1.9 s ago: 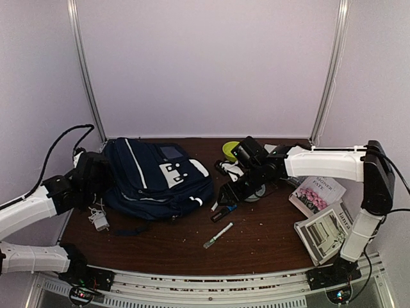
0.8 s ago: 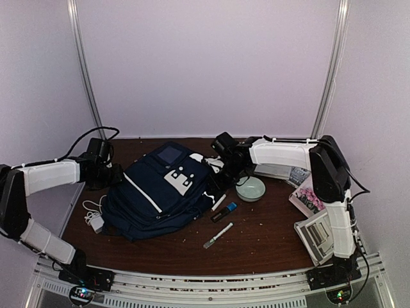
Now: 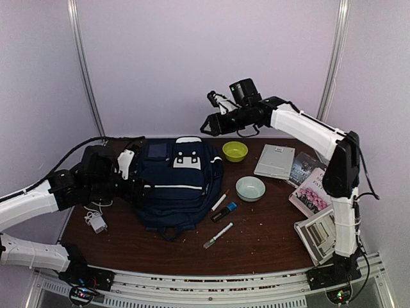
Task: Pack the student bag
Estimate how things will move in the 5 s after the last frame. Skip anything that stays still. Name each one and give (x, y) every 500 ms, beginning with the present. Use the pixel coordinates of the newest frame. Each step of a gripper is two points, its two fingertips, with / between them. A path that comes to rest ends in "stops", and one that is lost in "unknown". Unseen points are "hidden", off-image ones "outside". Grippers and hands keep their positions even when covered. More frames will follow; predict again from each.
pale grey plastic-wrapped notebook: (275, 162) (275, 162) (275, 162) (275, 162) (264, 161) (255, 160) (252, 151) (244, 137) (212, 144) (206, 146) (213, 145)
robot's left gripper: (140, 181)/(153, 187) (151, 174)/(164, 194) (152, 158)/(165, 177) (153, 157)/(167, 175) (154, 156)/(167, 175) (152, 157)/(165, 176) (149, 141)/(165, 159) (156, 129)/(171, 143) (179, 128)/(187, 144) (167, 134)/(171, 162) (196, 142)/(197, 161)
robot's right gripper: (203, 130)/(213, 129) (277, 153)/(286, 157) (288, 152)/(296, 158) (286, 147)/(293, 155) (275, 150)/(280, 157) (271, 147)/(272, 150) (290, 134)/(292, 136) (275, 111)/(278, 111) (229, 107)/(226, 106) (231, 109)/(228, 108) (234, 105)/(232, 104)

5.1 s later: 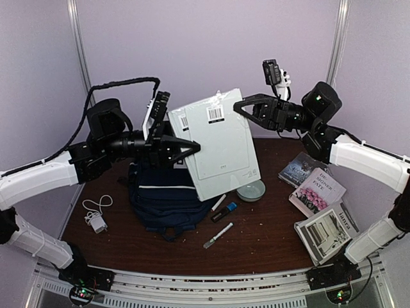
navy blue backpack: (176, 184) (176, 184) (176, 184) (176, 184) (176, 184) (176, 184) (176, 180) (175, 175) stops
pale grey plastic-wrapped notebook: (215, 144) (211, 142) (201, 110) (206, 116) (221, 131) (240, 149) (245, 160) (244, 170) (234, 191) (218, 205) (223, 198)
robot's left gripper: (200, 138)/(200, 147) (194, 139)/(194, 143) (182, 113)/(181, 117) (175, 108)/(180, 119) (152, 179)/(167, 194) (148, 192)/(160, 211) (154, 188)/(161, 206) (158, 188)/(158, 188) (156, 167)/(157, 167) (156, 160)/(161, 165) (147, 178)/(158, 197)
robot's right gripper: (234, 105)/(232, 104) (242, 123)/(231, 114) (245, 136)/(237, 130) (242, 127)/(240, 126) (261, 135)/(261, 136) (268, 155)/(269, 154) (275, 166)/(275, 165) (272, 173)/(272, 172) (259, 188)/(260, 188) (237, 198)/(239, 200) (241, 192)/(243, 194)

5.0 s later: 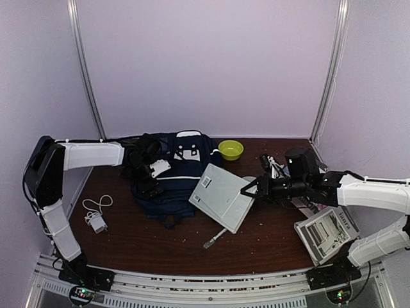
navy blue backpack: (175, 175) (174, 176) (170, 181) (169, 186) (171, 184) (170, 187) stops
pale grey plastic-wrapped notebook: (223, 198) (219, 199) (210, 195) (196, 187) (176, 166) (169, 168) (167, 182) stops
robot's left gripper: (147, 178)/(158, 197) (157, 187)/(157, 188) (150, 161)/(151, 161) (143, 155)/(144, 156) (142, 155)/(143, 155) (138, 159)/(139, 159) (144, 166)/(144, 166) (147, 168)/(147, 168) stops
robot's right gripper: (241, 192)/(243, 194) (240, 194)/(242, 195) (239, 189)/(242, 191) (211, 181)/(214, 184) (187, 152)/(190, 155) (193, 150)/(209, 152) (292, 164)/(315, 164) (280, 167)/(298, 164) (276, 175)/(291, 171) (283, 166)/(301, 165) (305, 173)/(324, 174)

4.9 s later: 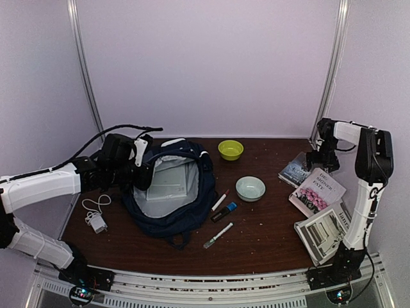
dark blue Wuthering Heights book: (303, 171) (303, 171) (303, 171) (303, 171) (303, 171) (277, 175) (259, 178) stops
pink Designer Fate book: (317, 194) (315, 199) (315, 201) (315, 201) (315, 201) (311, 204) stops
grey book with interior photo cover: (327, 232) (333, 236) stops
pale blue bowl: (250, 189) (250, 189) (250, 189) (250, 189) (250, 189) (245, 193) (242, 196) stops
robot's left gripper: (149, 168)/(149, 169) (148, 168)/(149, 169) (146, 168)/(147, 168) (148, 163)/(149, 164) (145, 161)/(145, 162) (139, 158)/(140, 159) (136, 160)/(137, 161) (125, 138)/(139, 144) (215, 137)/(224, 140) (240, 155)/(251, 156) (236, 168)/(248, 168)
robot's right gripper: (309, 170)/(328, 171) (297, 175)/(313, 178) (304, 151)/(320, 152) (315, 156)/(328, 161) (312, 161)/(328, 169) (281, 165)/(298, 170) (278, 169)/(298, 170) (293, 128)/(316, 125) (265, 165)/(280, 167) (264, 179)/(278, 181) (261, 180)/(276, 183)

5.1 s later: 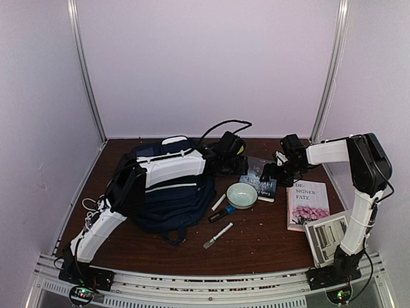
lime green bowl: (231, 150) (231, 150) (230, 149) (226, 148) (222, 147) (222, 147) (222, 147) hidden hidden hidden (222, 147)
dark blue Wuthering Heights book: (259, 178) (257, 177) (254, 175) (249, 171) (245, 167) (245, 165) (247, 165) (248, 163) (261, 149) (277, 131) (290, 118)
robot's left gripper: (235, 168)/(248, 168) (231, 174)/(243, 174) (235, 178)/(246, 178) (232, 173)/(242, 173) (229, 171)/(239, 170) (229, 170)/(237, 169) (233, 171)/(239, 171) (243, 167)/(249, 167) (249, 171)/(255, 171) (239, 159)/(250, 162) (184, 163)/(204, 176)
robot's right gripper: (260, 180)/(275, 184) (258, 179)/(273, 184) (256, 174)/(269, 183) (255, 159)/(263, 171) (254, 157)/(259, 168) (254, 161)/(259, 171) (254, 169)/(260, 180) (253, 153)/(258, 163) (257, 166)/(259, 169) (277, 144)/(280, 146) (300, 121)/(303, 123)

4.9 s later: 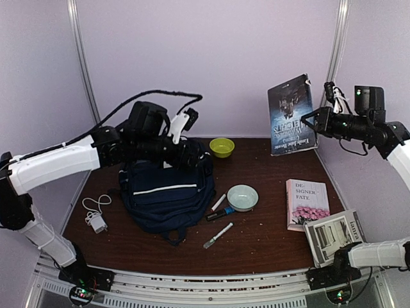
dark blue Wuthering Heights book: (292, 116) (281, 139) (273, 163) (263, 175) (252, 187) (248, 192) (247, 194) (245, 195) (243, 197) (213, 195) (178, 179)
robot's left gripper: (190, 148)/(210, 160) (161, 198)/(173, 207) (159, 201)/(172, 216) (163, 192)/(164, 193) (159, 178)/(160, 179) (164, 181)/(173, 191) (165, 175)/(180, 192) (172, 169)/(188, 186) (175, 181)/(176, 182) (164, 150)/(166, 151) (161, 138)/(163, 139)
robot's right gripper: (302, 118)/(305, 120) (289, 151)/(291, 151) (287, 165)/(289, 165) (284, 168)/(286, 168) (262, 188)/(264, 187) (260, 189)/(262, 189) (257, 192)/(260, 191) (257, 192)/(259, 191) (253, 194)/(256, 193) (223, 190)/(226, 191) (181, 171)/(184, 173)

